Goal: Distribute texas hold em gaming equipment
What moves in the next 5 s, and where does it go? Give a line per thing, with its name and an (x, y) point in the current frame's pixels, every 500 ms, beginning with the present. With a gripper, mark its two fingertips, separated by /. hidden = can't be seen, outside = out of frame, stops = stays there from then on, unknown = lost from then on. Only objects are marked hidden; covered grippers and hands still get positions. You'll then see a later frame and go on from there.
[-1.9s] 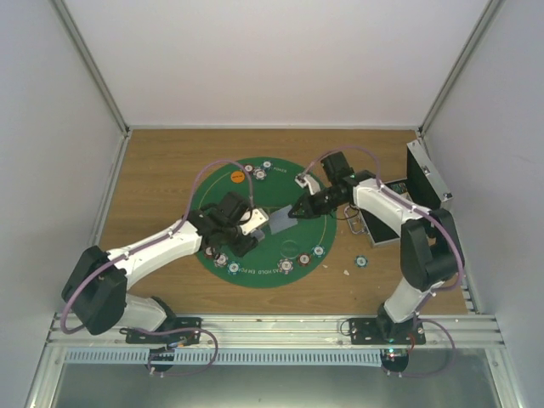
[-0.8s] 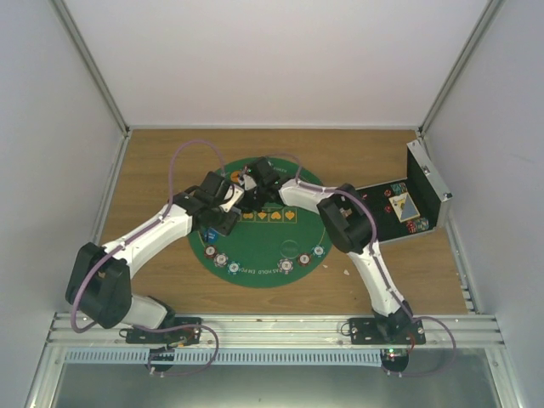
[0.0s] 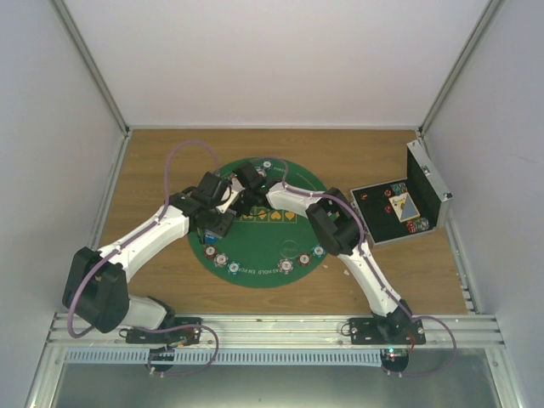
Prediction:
deck of blue-backed cards: (227, 213) (227, 212) (234, 214) (266, 240) (270, 245) (272, 244) (274, 244) (274, 244) (274, 244) (271, 241) (246, 222)
blue-backed playing card: hidden hidden hidden hidden hidden hidden hidden hidden (276, 241) (282, 228) (286, 201)
robot's left gripper: (216, 217)/(231, 225) (216, 214)/(232, 222) (226, 215)/(240, 225) (262, 239)/(271, 253) (262, 241)/(271, 256) (265, 240)/(274, 255) (266, 239)/(275, 254) (266, 239)/(275, 254) (266, 239)/(274, 254) (266, 235)/(275, 250) (241, 222)/(253, 234)
robot's right gripper: (216, 213)/(218, 214) (219, 209)/(236, 213) (269, 189)/(291, 193) (286, 212)/(303, 210) (281, 231)/(291, 231) (275, 240)/(283, 240) (274, 243)/(281, 242) (280, 238)/(288, 238) (282, 239)/(285, 239) (287, 231)/(287, 231) (300, 201)/(300, 201)

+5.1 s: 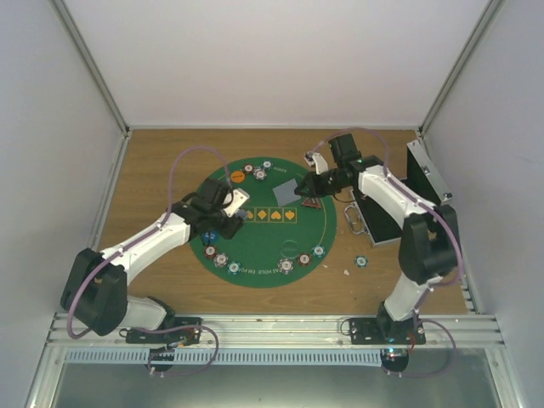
deck of blue-backed cards: (237, 216) (225, 207) (223, 205) (222, 203) (224, 203) (239, 210) (266, 226) (274, 239) (279, 248) stops
blue-backed playing card: (286, 193) (276, 181) stops
robot's left gripper: (230, 216)/(243, 226) (214, 208)/(229, 215) (210, 207)/(225, 214) (211, 204)/(226, 211) (212, 203)/(227, 210) (224, 206)/(238, 215) (266, 231)/(276, 245) (272, 241)/(280, 256) stops
robot's right gripper: (296, 193)/(296, 193) (284, 181)/(284, 181) (287, 185)/(287, 185) (286, 179)/(286, 179) (283, 178)/(290, 177) (296, 170)/(315, 169) (296, 213)/(316, 213) (278, 233)/(294, 232) (275, 241)/(290, 238) (280, 242)/(293, 239) (285, 241)/(297, 238)

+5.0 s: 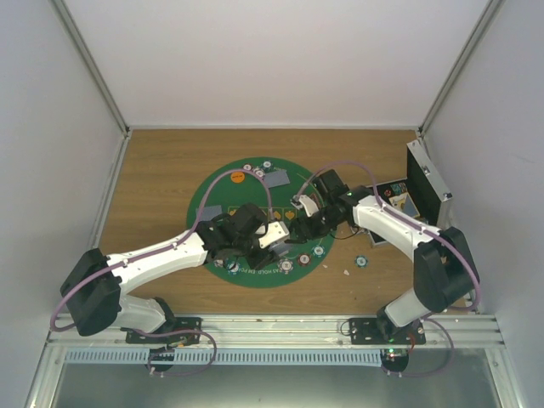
deck of blue-backed cards: (278, 248) (277, 248) (275, 249) (266, 243) (264, 240) stops
blue-backed playing card: hidden (280, 244) (288, 237) (305, 229) (308, 225) stops
robot's left gripper: (270, 245)/(279, 260) (270, 245)/(279, 260) (267, 245)/(275, 259) (257, 237)/(267, 251) stops
robot's right gripper: (286, 240)/(297, 237) (287, 241)/(290, 240) (295, 234)/(295, 234) (315, 226)/(315, 226) (316, 220)/(316, 220) (320, 228)/(320, 228) (320, 224)/(335, 231) (296, 208)/(314, 209) (265, 232)/(280, 228) (264, 235)/(278, 231) (268, 231)/(282, 227)

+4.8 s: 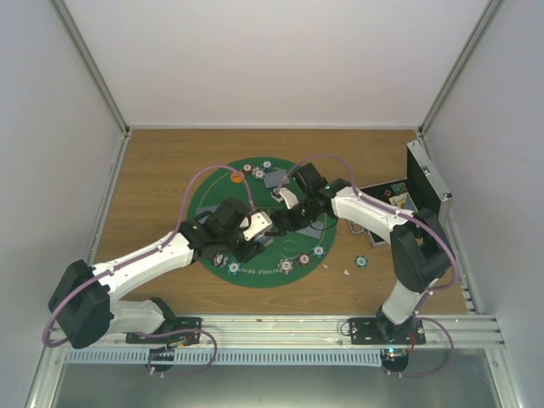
deck of blue-backed cards: (262, 239) (262, 239) (262, 239) (248, 228) (233, 218) (230, 214) (244, 224) (259, 234) (264, 238) stops
blue-backed playing card: hidden hidden (268, 234) (251, 224) (234, 214) (223, 208) hidden hidden hidden (221, 209) (221, 209)
robot's left gripper: (254, 236)/(264, 249) (254, 236)/(264, 249) (254, 236)/(264, 249) (244, 227)/(256, 239) (218, 214)/(232, 221) (216, 212)/(230, 219) (223, 214)/(237, 222) (253, 235)/(263, 247) (259, 237)/(268, 250) stops
robot's right gripper: (266, 233)/(280, 229) (269, 230)/(278, 228) (272, 228)/(272, 228) (297, 209)/(297, 209) (248, 197)/(248, 197) (225, 204)/(229, 205) (245, 200)/(264, 201) (283, 215)/(300, 214) (265, 229)/(278, 226) (265, 238)/(277, 233) (271, 232)/(282, 228)

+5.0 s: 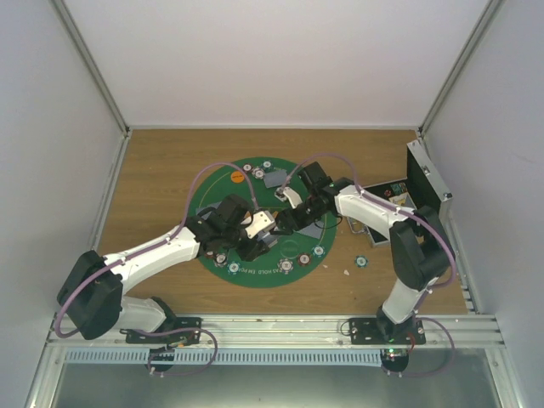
blue-backed playing card: hidden (275, 232) (288, 211) (291, 181) (287, 173) (289, 177) stops
robot's right gripper: (271, 232)/(281, 228) (275, 232)/(275, 232) (301, 207)/(301, 207) (295, 172)/(295, 172) (291, 173)/(298, 174) (304, 176)/(323, 176) (263, 233)/(276, 229) (261, 237)/(272, 232) (266, 233)/(277, 228) (270, 230)/(270, 230) (299, 219)/(299, 219)

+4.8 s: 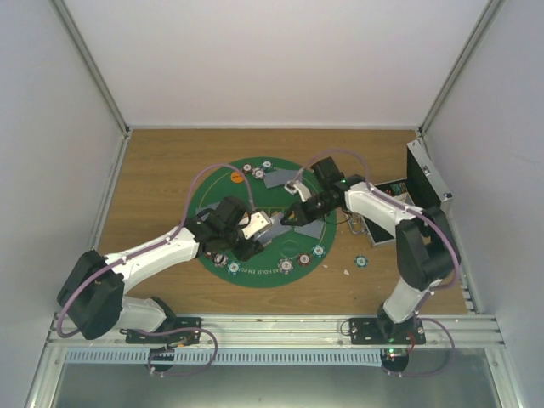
deck of blue-backed cards: (261, 239) (261, 239) (261, 239) (261, 239) (262, 240) (263, 240) (263, 240) (263, 240) (262, 240) (255, 237) (227, 219)
blue-backed playing card: (276, 225) (299, 222) (309, 223) stops
blue-backed playing card: hidden hidden hidden hidden hidden hidden hidden hidden (268, 235) (289, 209) hidden
robot's left gripper: (253, 237)/(263, 250) (254, 237)/(263, 249) (254, 236)/(263, 249) (254, 236)/(263, 249) (254, 236)/(264, 249) (256, 237)/(265, 250) (256, 237)/(265, 250) (255, 237)/(265, 250) (255, 237)/(264, 251) (250, 237)/(260, 249) (214, 215)/(229, 222)
robot's right gripper: (282, 223)/(282, 223) (314, 225)/(314, 225) (318, 222)/(318, 222) (318, 225)/(324, 226) (311, 210)/(330, 214) (268, 234)/(283, 231) (262, 236)/(277, 232) (269, 232)/(282, 229) (273, 231)/(273, 230) (293, 212)/(293, 212) (273, 186)/(273, 186)

